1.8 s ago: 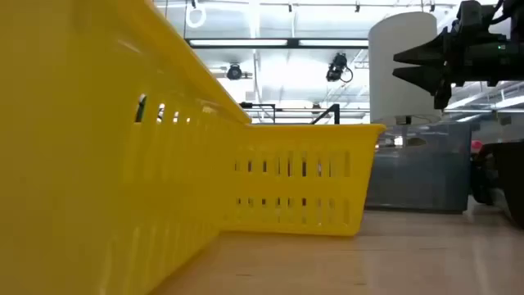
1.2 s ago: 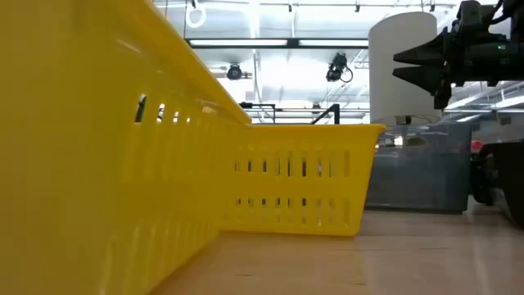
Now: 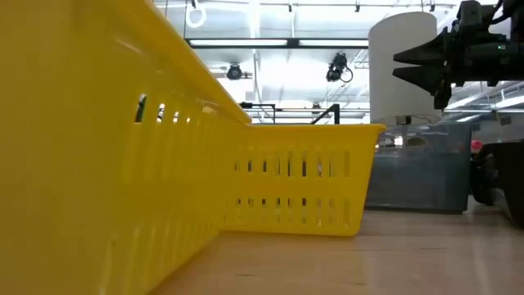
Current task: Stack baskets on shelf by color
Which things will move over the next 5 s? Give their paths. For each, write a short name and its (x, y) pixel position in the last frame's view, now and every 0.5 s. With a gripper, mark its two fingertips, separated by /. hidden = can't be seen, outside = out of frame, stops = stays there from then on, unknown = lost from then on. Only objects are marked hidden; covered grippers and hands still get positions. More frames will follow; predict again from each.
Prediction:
robot's right gripper: (391, 59)/(390, 72) (391, 59)/(390, 72) (391, 59)/(390, 72) (391, 58)/(390, 71) (395, 38)/(392, 52) (384, 64)/(382, 78) (370, 87)/(368, 98) (352, 86)/(354, 97) (364, 129)/(366, 136) (380, 156)/(381, 159) (392, 186)/(391, 185)

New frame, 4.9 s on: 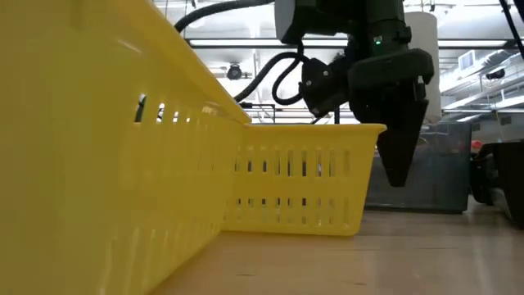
translucent gray bin: (411, 167) (409, 155) (406, 142) (383, 106) (342, 58) (290, 40) (260, 55) (269, 83) (275, 105) (281, 128) (287, 151)
robot's right gripper: (395, 187)/(394, 186) (393, 186)/(393, 186) (403, 177)/(403, 177) (376, 102)/(376, 102) (337, 47)/(337, 48) outside (252, 43)/(252, 43) (258, 85)/(258, 85) (266, 114)/(266, 114) (265, 120)/(267, 123) (274, 57)/(273, 65)

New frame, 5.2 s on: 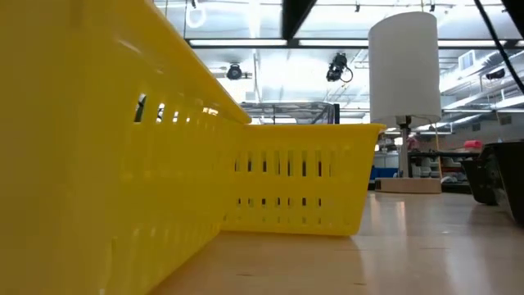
black slotted basket: (501, 181) (501, 181) (501, 181) (501, 181) (501, 181) (504, 181) (508, 179) (509, 157) (499, 105) (486, 64) (515, 81)
robot's right gripper: (290, 32)/(287, 41) (389, 94)/(384, 101) (450, 133)/(454, 133) (466, 140)/(452, 139) (474, 158)/(450, 159) (499, 186)/(475, 186) (498, 194)/(496, 194) (504, 177)/(504, 177) (483, 124)/(483, 124) (509, 91)/(509, 91) outside

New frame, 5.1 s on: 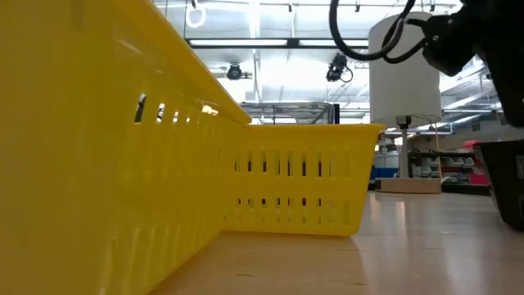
black slotted basket: (522, 87) (521, 133) (519, 148) (518, 164) (517, 170) stops
robot's right gripper: outside outside outside (433, 87)/(433, 105) (320, 66)/(318, 87) (155, 40)/(164, 58) (89, 96)/(101, 101) (78, 120)/(88, 120) (98, 151)/(104, 146) (111, 154)/(111, 154) (116, 117)/(116, 117)

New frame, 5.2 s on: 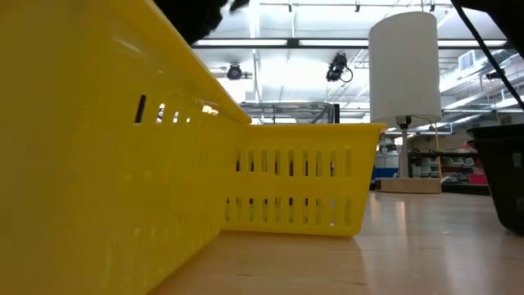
black slotted basket: (517, 170) (517, 170) (517, 170) (517, 170) (517, 170) (517, 170) (515, 161) (513, 148) (522, 174) stops
black slotted basket: (517, 187) (517, 187) (517, 187) (517, 187) (517, 187) (517, 187) (517, 176) (517, 161) (522, 184) stops
black slotted basket: hidden hidden (184, 22) (322, 7) (468, 23) (506, 47) (504, 81) (509, 124) (522, 167) stops
robot's right gripper: (116, 83)/(116, 83) (139, 0)/(139, 1) outside outside outside outside outside outside outside outside outside

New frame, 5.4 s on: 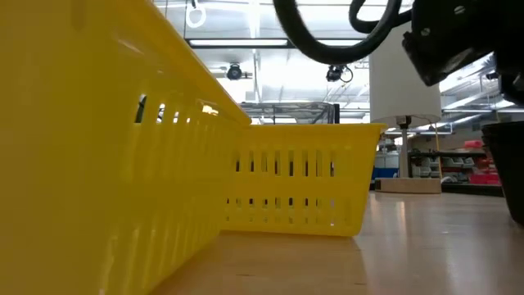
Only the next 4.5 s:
black slotted basket: (522, 174) (507, 140) (491, 107) (442, 54) (360, 38) (308, 72) (302, 100) (297, 128) (294, 151) (295, 162)
black slotted basket: (522, 184) (506, 151) (490, 118) (440, 66) (357, 48) (307, 78) (302, 106) (296, 133) (294, 157) (295, 168)
black slotted basket: (522, 167) (507, 131) (492, 94) (446, 39) (363, 29) (309, 66) (303, 94) (297, 122) (294, 146) (295, 157)
robot's right gripper: outside outside (520, 142)/(519, 142) (424, 42)/(423, 43) (350, 39)/(350, 40) (307, 78)/(306, 78) (282, 100)/(282, 100) (284, 129)/(284, 129) (296, 148)/(295, 148) (302, 156)/(302, 155)

